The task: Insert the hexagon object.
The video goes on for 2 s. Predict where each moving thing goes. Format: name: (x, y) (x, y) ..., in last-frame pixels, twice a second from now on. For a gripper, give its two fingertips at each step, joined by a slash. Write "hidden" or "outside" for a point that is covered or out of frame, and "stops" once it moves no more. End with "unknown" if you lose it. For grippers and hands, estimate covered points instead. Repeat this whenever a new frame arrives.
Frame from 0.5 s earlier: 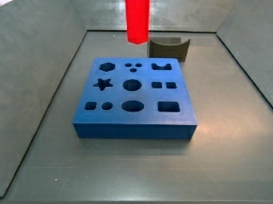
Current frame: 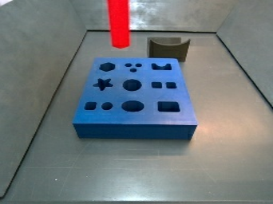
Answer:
red hexagonal peg: (119, 14) (102, 30) (102, 37) stops
robot gripper: outside (85, 10)/(109, 9) (88, 23)/(110, 22) (89, 22)/(111, 21) (90, 22)/(111, 22)

